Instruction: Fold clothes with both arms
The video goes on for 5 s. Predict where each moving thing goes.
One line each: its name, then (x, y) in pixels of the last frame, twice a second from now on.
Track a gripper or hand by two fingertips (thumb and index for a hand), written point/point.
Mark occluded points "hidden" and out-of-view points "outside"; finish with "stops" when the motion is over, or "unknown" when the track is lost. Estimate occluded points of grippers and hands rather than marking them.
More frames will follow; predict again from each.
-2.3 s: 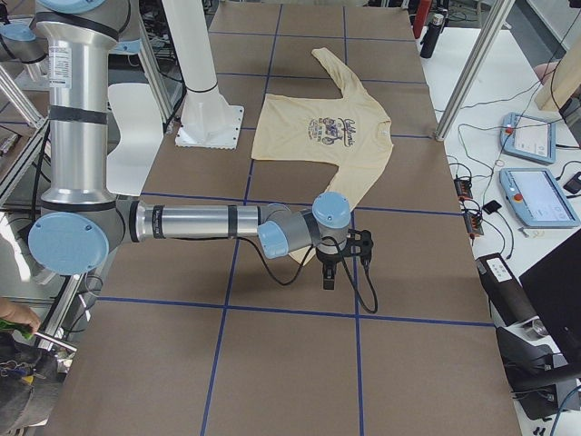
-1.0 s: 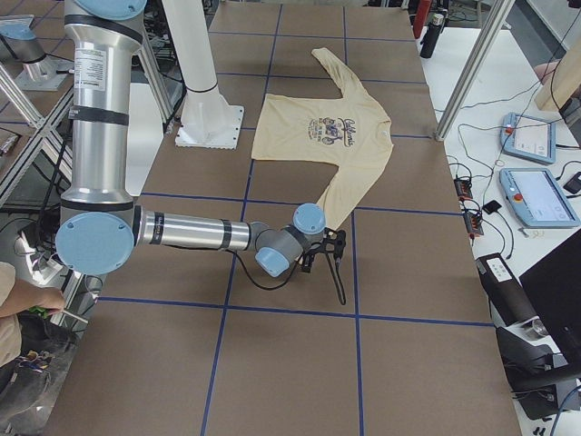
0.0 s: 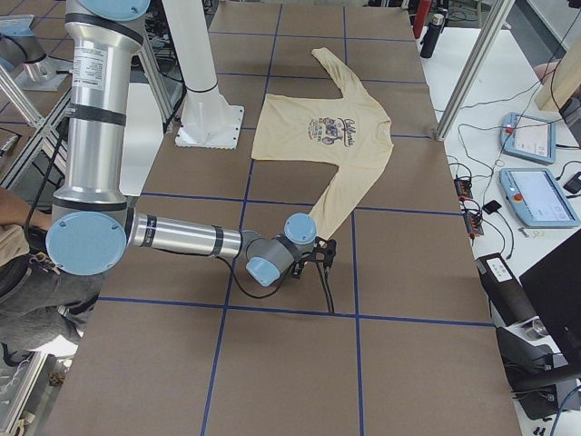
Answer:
pale yellow long-sleeved shirt: (334, 138) (334, 138) (334, 137) (333, 136) (332, 135) (331, 129) (329, 126) stops
green-handled reacher tool: hidden hidden hidden hidden (54, 248) (66, 234) (75, 229) (83, 229) (104, 229) (116, 228) (115, 228)
hand on the left: outside outside outside outside (29, 207)/(22, 218) (43, 191)/(34, 204) (58, 186)/(49, 199) (74, 185)/(64, 196) (101, 196)/(93, 206) (115, 202)/(110, 212) (113, 198)/(110, 208)
hand on the right: outside outside outside outside (67, 225)/(74, 233) (79, 198)/(87, 204) (90, 195)/(98, 202) (100, 201)/(107, 209) (108, 217)/(115, 224) (112, 219)/(119, 227) (110, 205)/(118, 213)
robot's right gripper: (304, 251)/(298, 271) (302, 256)/(299, 268) (303, 259)/(303, 259) (315, 232)/(315, 232) (346, 166)/(346, 167) (362, 117)/(362, 117) (366, 80)/(366, 80) (355, 66)/(355, 66) (350, 68)/(350, 69) (350, 63)/(350, 69) (344, 69)/(341, 87)

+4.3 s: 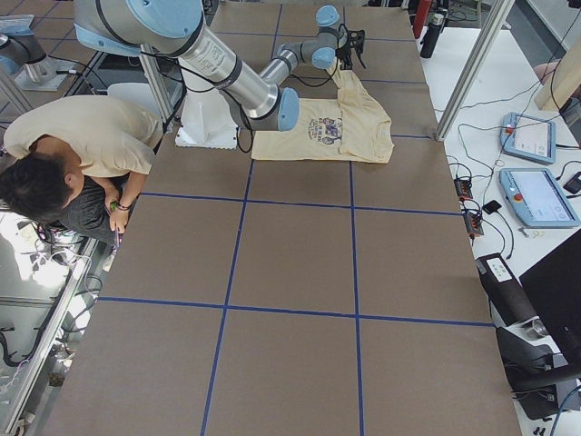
green-handled reacher tool: (116, 229) (115, 228) (115, 227) (118, 222) (119, 220) (118, 219) (118, 218) stops
hand on the right: (113, 226)/(120, 233) (111, 212)/(119, 219) (109, 198)/(118, 206) (111, 199)/(120, 208) (111, 198)/(120, 207) (111, 197)/(120, 206) (111, 195)/(120, 204) (112, 194)/(121, 203) stops
robot's left gripper: outside outside (332, 6)/(329, 11) (325, 25)/(321, 30) (325, 33)/(321, 38) (327, 40)/(323, 44) (328, 43)/(324, 47) (327, 46)/(324, 50) (326, 47)/(323, 51) stops
robot's right gripper: (350, 67)/(350, 69) (348, 57)/(347, 70) (345, 89)/(341, 109) (352, 122)/(344, 143) (350, 131)/(341, 152) stops

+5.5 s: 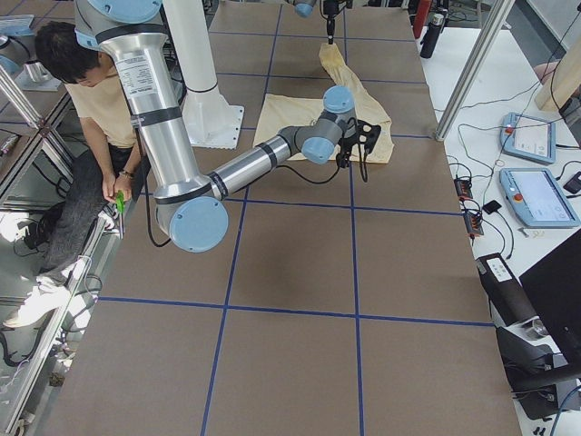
green-handled reacher tool: (121, 214) (120, 216) (114, 228) (111, 234) (116, 220) stops
robot's left gripper: (331, 46)/(331, 46) (351, 58)/(351, 58) (358, 77)/(358, 77) (364, 92)/(364, 92) (363, 106)/(363, 106) (359, 118)/(359, 118) (357, 124)/(358, 124) (354, 120)/(359, 120) (342, 99)/(345, 98) (332, 78)/(333, 77) (331, 74)/(332, 74)
robot's right gripper: (357, 144)/(347, 166) (359, 165)/(349, 187) (358, 170)/(348, 192) (358, 170)/(349, 193) (359, 170)/(349, 192) (359, 169)/(349, 191) (359, 169)/(349, 191) (354, 157)/(343, 178) (324, 134)/(311, 152) (279, 128)/(266, 143) (267, 140)/(253, 153)

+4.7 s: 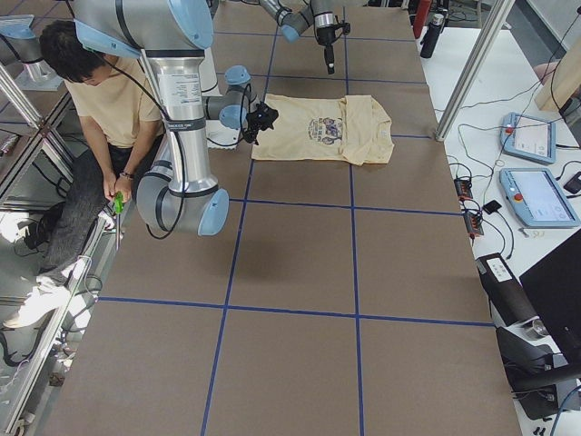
robot's left gripper: (331, 75)/(332, 75) (331, 74)/(332, 74) (331, 75)/(333, 75) (332, 76)/(333, 76) (332, 76)/(333, 76) (332, 77)/(333, 77) (332, 76)/(333, 76) (332, 76)/(334, 76) (320, 79)/(325, 79) (290, 89)/(296, 92) (272, 94)/(277, 100)
robot's right gripper: (271, 130)/(257, 145) (265, 143)/(252, 155) (263, 147)/(252, 157) (262, 149)/(253, 157) (260, 153)/(254, 159) (258, 151)/(248, 160) (255, 155)/(251, 157) (254, 152)/(254, 152) stops

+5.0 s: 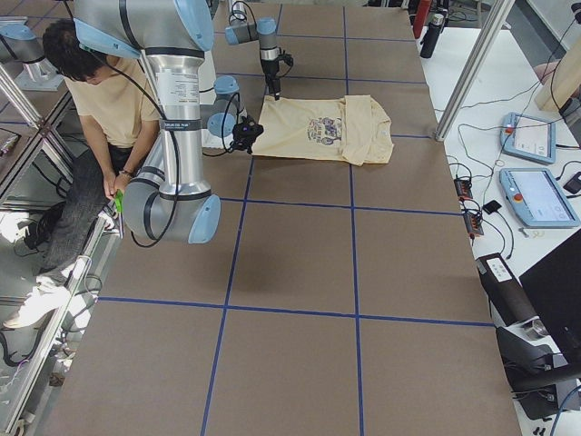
hand on the right: (114, 189)/(122, 198) (115, 190)/(122, 199) (116, 191)/(122, 199) (116, 191)/(121, 200) (114, 191)/(121, 200) (113, 190)/(120, 200) (108, 179)/(111, 187) (98, 157)/(94, 162) (96, 134)/(89, 135) (98, 108)/(92, 106) (100, 83)/(96, 77)
robot's left gripper: (273, 94)/(278, 100) (264, 96)/(269, 102) (264, 98)/(267, 102) (265, 98)/(267, 100) (264, 95)/(267, 99) (266, 96)/(267, 99) (268, 93)/(268, 93) (260, 82)/(260, 82) (253, 76)/(253, 76) (263, 67)/(263, 67) (291, 66)/(291, 66)
robot's right gripper: (250, 153)/(250, 153) (250, 152)/(250, 152) (250, 152)/(250, 152) (250, 153)/(250, 153) (250, 153)/(250, 153) (250, 154)/(250, 154) (250, 154)/(250, 155) (243, 146)/(243, 147) (236, 142)/(236, 142) (253, 137)/(253, 137) (290, 137)/(290, 137)

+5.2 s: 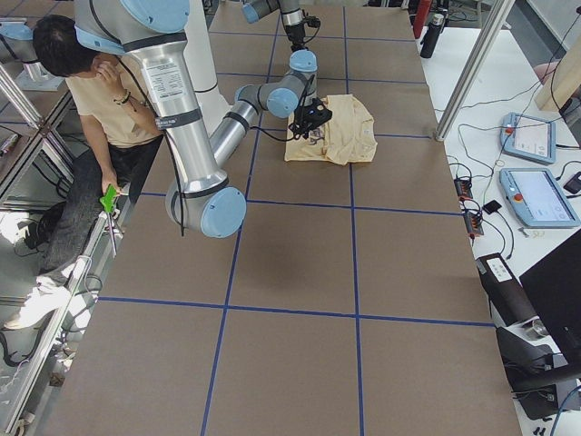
green-handled reacher tool: (110, 218) (110, 218) (110, 218) (107, 223) (106, 225) (107, 210) (108, 195) (103, 185) (100, 181) (99, 178) (103, 177)
hand on the left: (118, 188)/(105, 195) (118, 188)/(105, 195) (117, 188)/(104, 195) (113, 185)/(103, 194) (109, 182)/(101, 191) (104, 170)/(97, 180) (98, 158)/(91, 168) (88, 145)/(82, 156) (78, 143)/(72, 153) stops
hand on the right: (101, 72)/(97, 64) (100, 106)/(95, 106) (100, 140)/(93, 147) (105, 165)/(105, 174) (109, 185)/(113, 196) (102, 175)/(106, 188) (95, 165)/(97, 179) (89, 154)/(86, 167) (89, 152)/(85, 165) (89, 150)/(83, 163) (84, 150)/(80, 161)
robot's left gripper: (305, 70)/(305, 70) (329, 75)/(329, 75) (340, 74)/(340, 74) (349, 84)/(349, 84) (355, 89)/(356, 89) (357, 91)/(357, 91) (358, 92)/(358, 92) (357, 90)/(360, 92) (363, 84)/(366, 85) (369, 75)/(373, 76) (370, 73)/(373, 74)
robot's right gripper: (306, 138)/(306, 138) (333, 144)/(333, 144) (351, 145)/(351, 146) (359, 154)/(359, 154) (361, 159)/(361, 160) (363, 160)/(362, 160) (363, 157)/(363, 157) (366, 151)/(362, 155) (370, 136)/(359, 146) (355, 127)/(342, 138) (332, 126)/(318, 139)

